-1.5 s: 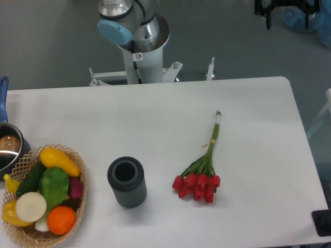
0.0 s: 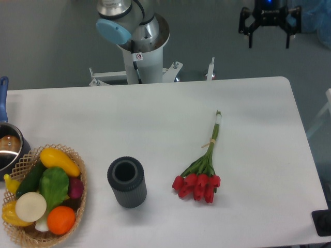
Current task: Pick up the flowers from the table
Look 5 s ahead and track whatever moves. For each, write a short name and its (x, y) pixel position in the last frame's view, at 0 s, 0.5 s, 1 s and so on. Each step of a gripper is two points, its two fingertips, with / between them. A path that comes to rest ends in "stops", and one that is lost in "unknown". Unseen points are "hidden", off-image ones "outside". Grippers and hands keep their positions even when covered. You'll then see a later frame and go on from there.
gripper: (287, 45)/(253, 45) (268, 69)/(237, 64) (251, 90)/(223, 82) (239, 115)/(213, 104) (236, 132)/(210, 124) (234, 142)/(209, 134) (227, 148)/(203, 138) (222, 152)/(197, 143) (217, 153)/(200, 146) (216, 154)/(203, 149) (217, 156)/(208, 152)

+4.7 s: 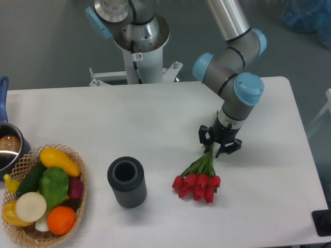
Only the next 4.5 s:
bunch of red tulips: (202, 169) (204, 171) (206, 172) (211, 177) (217, 180) (219, 183) (225, 189) (225, 193) (225, 196) (226, 198)
gripper: (217, 155)/(205, 151) (217, 156)/(208, 153) (216, 156)/(210, 153) (221, 157)/(215, 154) (232, 155)/(224, 152) (230, 155)/(223, 153) (239, 160)/(232, 158) (243, 168)/(235, 166) (243, 170)/(235, 167) (240, 169)/(232, 167)

